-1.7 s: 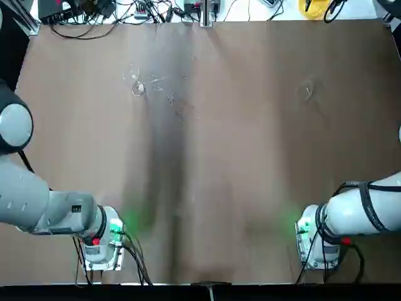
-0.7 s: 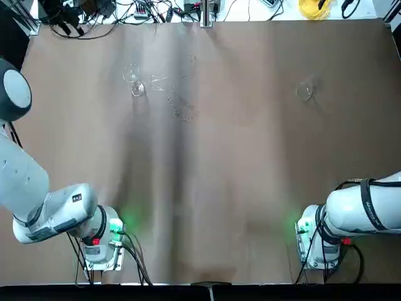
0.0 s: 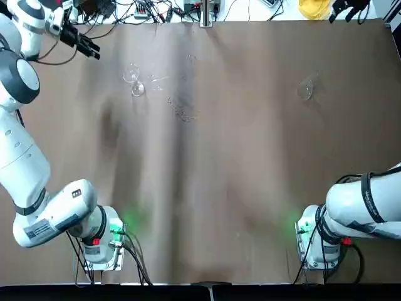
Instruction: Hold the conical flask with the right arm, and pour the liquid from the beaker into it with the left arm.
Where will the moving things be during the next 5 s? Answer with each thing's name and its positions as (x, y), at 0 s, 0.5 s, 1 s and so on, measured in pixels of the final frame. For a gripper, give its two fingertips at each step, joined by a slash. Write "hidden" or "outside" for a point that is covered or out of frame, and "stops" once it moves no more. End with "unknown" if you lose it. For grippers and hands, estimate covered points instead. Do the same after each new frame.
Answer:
clear glass beaker: (134, 80) (134, 80) (134, 80) (134, 80) (135, 79) (137, 79) (139, 78) (140, 78) (139, 75) (146, 68) (157, 61)
left gripper: (100, 50)/(98, 59) (110, 61)/(109, 78) (121, 65)/(119, 84) (130, 69)/(129, 88) (133, 68)/(131, 87) (138, 70)/(135, 89) (141, 70)/(137, 89) (142, 70)/(138, 89) (141, 66)/(138, 85) (147, 61)/(144, 79) (158, 57)/(153, 72)
right gripper: (330, 23)/(347, 21) (340, 33)/(343, 37) (331, 42)/(336, 52) (322, 51)/(329, 67) (317, 59)/(323, 77) (314, 67)/(318, 84) (311, 71)/(315, 86) (310, 72)/(313, 86) (310, 73)/(312, 83) (309, 70)/(311, 79) (305, 67)/(307, 75)

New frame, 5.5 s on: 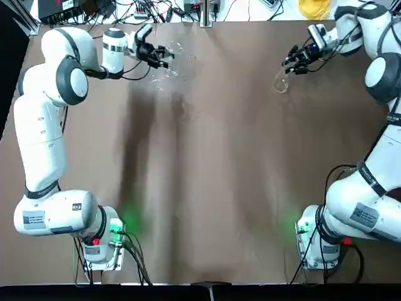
clear glass beaker: (174, 59) (190, 59) (199, 57) (203, 60) (205, 62) (205, 65) (205, 67) stops
clear conical flask: (282, 80) (261, 75) (232, 74) (219, 78) (217, 82) stops
left gripper: (174, 56)/(168, 67) (192, 57)/(186, 64) (199, 55)/(197, 59) (203, 58)/(201, 62) (205, 59)/(202, 67) (206, 60)/(202, 68) (206, 61)/(202, 69) (207, 62)/(202, 71) (207, 62)/(201, 72) stops
right gripper: (283, 63)/(285, 71) (259, 58)/(262, 65) (229, 57)/(230, 64) (217, 61)/(217, 69) (213, 66)/(214, 73) stops

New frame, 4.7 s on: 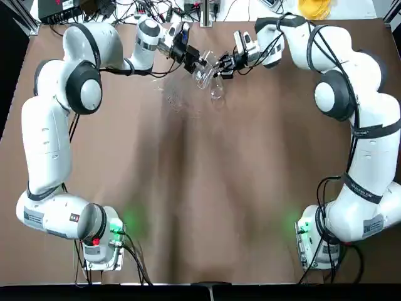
clear glass beaker: (206, 70) (206, 69) (207, 68) (207, 68) (207, 67) (201, 66) (181, 64) (162, 61) (147, 64) (143, 75) (142, 77)
clear conical flask: (217, 85) (217, 85) (217, 85) (217, 85) (217, 85) (225, 84) (251, 82) (277, 81) (301, 84) (308, 90) (309, 91)
left gripper: (207, 62)/(200, 75) (207, 61)/(200, 75) (208, 60)/(200, 75) (208, 61)/(200, 74) (208, 62)/(202, 72) (201, 61)/(197, 69) (182, 57)/(177, 69) (163, 53)/(158, 69) (149, 56)/(143, 74) (145, 67)/(142, 86) (142, 70)/(140, 89)
right gripper: (213, 68)/(214, 75) (213, 67)/(214, 75) (213, 67)/(214, 75) (213, 67)/(214, 75) (213, 67)/(214, 75) (222, 66)/(223, 74) (249, 64)/(251, 72) (276, 62)/(278, 70) (302, 66)/(305, 74) (310, 73)/(312, 81) (312, 75)/(314, 83)

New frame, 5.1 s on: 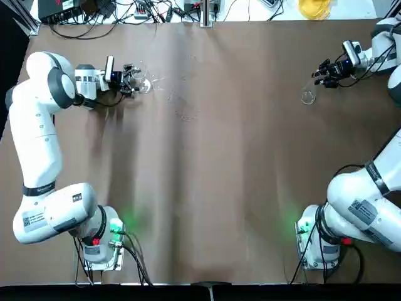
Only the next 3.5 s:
left gripper: (141, 70)/(139, 90) (130, 70)/(127, 88) (107, 58)/(103, 72) (96, 44)/(89, 53) (98, 41)/(86, 48) (100, 39)/(82, 43) (104, 34)/(84, 36) (100, 22)/(80, 24)
right gripper: (312, 75)/(314, 83) (317, 75)/(322, 90) (323, 76)/(331, 91) (325, 68)/(335, 78) (320, 47)/(329, 55) (316, 27)/(324, 33) (312, 10)/(324, 15) outside

